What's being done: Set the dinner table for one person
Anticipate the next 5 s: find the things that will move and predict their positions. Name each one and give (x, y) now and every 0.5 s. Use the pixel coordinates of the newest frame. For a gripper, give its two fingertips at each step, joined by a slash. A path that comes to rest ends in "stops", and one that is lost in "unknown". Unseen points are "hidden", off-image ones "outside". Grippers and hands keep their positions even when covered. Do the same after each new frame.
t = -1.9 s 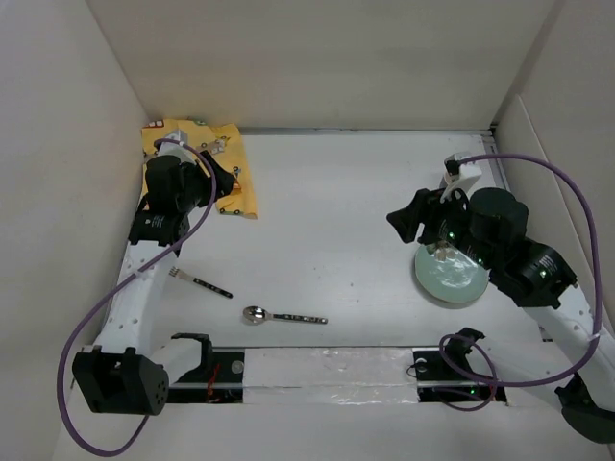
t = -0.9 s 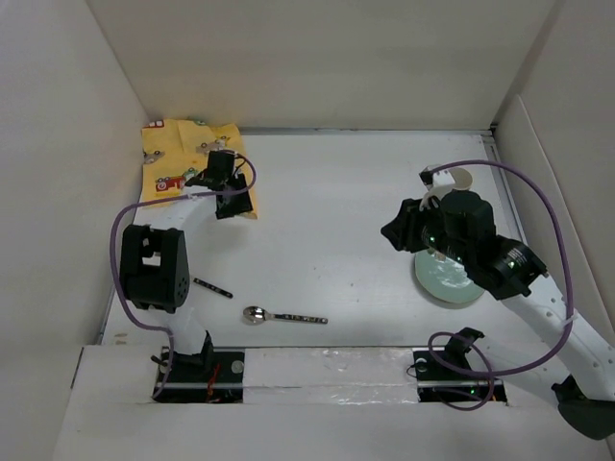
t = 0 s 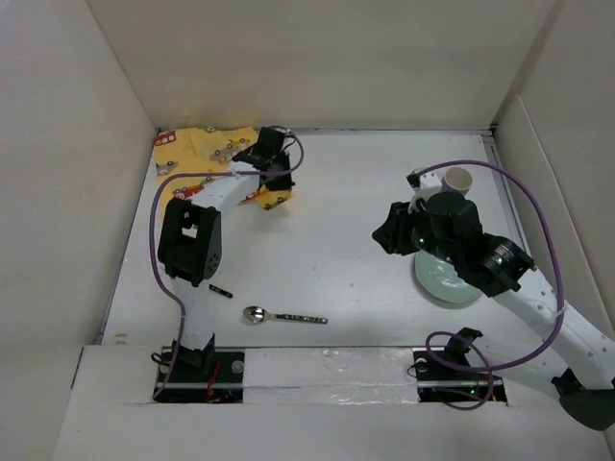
yellow car-print placemat: (219, 171) (258, 179) (274, 182) (274, 182) (274, 182) (274, 182) (306, 192) (369, 208) (379, 221) (382, 225) (382, 226)
robot's left gripper: (290, 188)/(292, 188) (320, 221)/(336, 222) (209, 196)/(218, 190) (186, 233)/(198, 222) (183, 224)/(194, 214) (186, 217)/(187, 216) (183, 177)/(185, 176) (187, 128)/(188, 127) (296, 226)/(312, 226) (309, 258)/(325, 259) (317, 264)/(321, 265)
robot's right gripper: (373, 232)/(382, 230) (381, 225)/(391, 223) (373, 224)/(375, 224) (363, 230)/(376, 232) (363, 229)/(373, 231) (365, 227)/(365, 227) (375, 188)/(375, 188) (420, 132)/(420, 132) (410, 166)/(410, 166) (415, 178)/(415, 178) (429, 181)/(429, 181)

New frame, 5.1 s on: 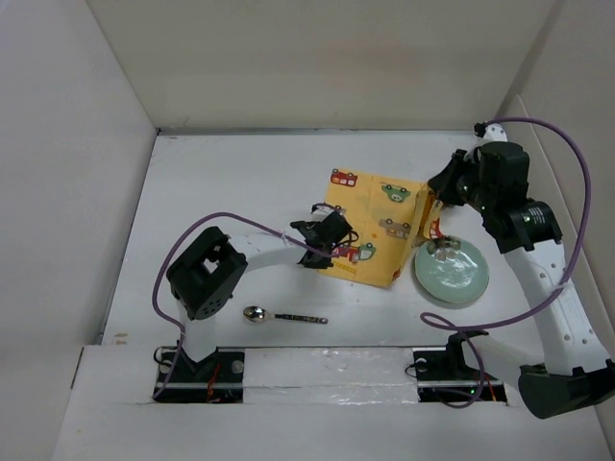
yellow car-print placemat: (382, 226) (354, 208) (292, 142) (301, 173) (312, 212) (313, 216) stops
pale green plate: (452, 270) (452, 270) (452, 270) (452, 270) (452, 270) (452, 270) (452, 270) (452, 270) (451, 268) (449, 245) (442, 220)
robot's left gripper: (317, 264)/(319, 264) (265, 168)/(267, 167) (197, 92)/(199, 90) (211, 201)/(212, 200) (217, 248)/(219, 247) (215, 253)/(217, 251) (218, 233)/(221, 231) (244, 231)/(246, 229) (259, 236)/(261, 235) stops
robot's right gripper: (430, 180)/(430, 180) (434, 148)/(434, 148) (401, 85)/(401, 85) (401, 195)/(401, 195) (406, 241)/(406, 241) (411, 255)/(411, 255) (441, 234)/(441, 234) (486, 258)/(499, 285) (461, 282)/(471, 308) (464, 276)/(464, 276) (484, 260)/(484, 260)

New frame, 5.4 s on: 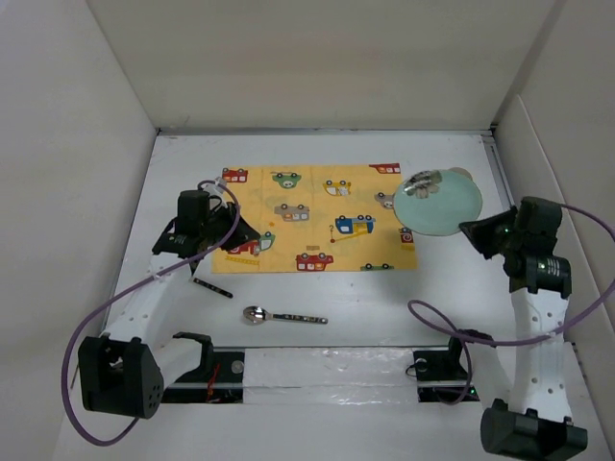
pale green plate: (437, 202) (317, 205) (312, 213) (307, 219) stops
purple-grey mug: (455, 187) (455, 187) (455, 187) (455, 187) (455, 188) (447, 184) (416, 155) (400, 163) (385, 170) stops
robot's left gripper: (257, 235)/(259, 234) (252, 229)/(256, 227) (246, 234)/(251, 232) (241, 234)/(248, 230) (247, 225)/(249, 224) (247, 220)/(251, 219) (244, 212)/(249, 211) (238, 209)/(242, 208) (238, 199)/(240, 198) (235, 186)/(241, 183) (232, 180)/(238, 177)
robot's right gripper: (460, 224)/(460, 224) (347, 209)/(347, 209) (334, 218)/(334, 219) (346, 216)/(352, 220) (467, 171)/(478, 182) (468, 196)/(468, 196) (415, 148)/(415, 148) (403, 172)/(403, 172) (403, 148)/(403, 148) (317, 283)/(335, 272) (297, 322)/(307, 307)

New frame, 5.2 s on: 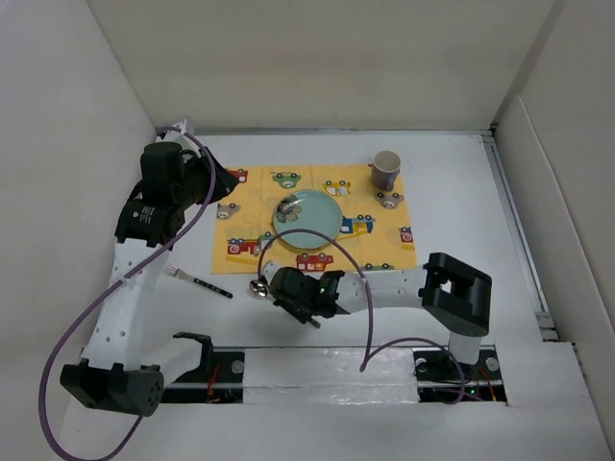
metal spoon with dark handle: (284, 303) (338, 217) (356, 207) (360, 212) stops
metal fork with dark handle: (200, 282) (200, 282) (200, 282) (200, 282) (200, 282) (200, 282) (201, 276) (228, 225) (247, 203) (253, 207) (254, 210)
robot's left gripper: (230, 181)/(237, 179) (221, 188)/(223, 187) (211, 243)/(213, 240) (207, 285)/(227, 260) (210, 293)/(226, 272) (216, 297)/(226, 284) (217, 286)/(219, 283) (223, 234)/(227, 233) (251, 221)/(255, 221) (253, 230)/(257, 230) (246, 227)/(261, 226)
robot's right gripper: (296, 312)/(296, 312) (333, 223)/(334, 223) (363, 227)/(364, 227) (361, 224)/(364, 224) (350, 214)/(370, 216) (361, 191)/(381, 194) (371, 177)/(389, 180) (370, 185)/(370, 185) (380, 198)/(388, 199) (396, 208)/(404, 211) (401, 203)/(410, 205)

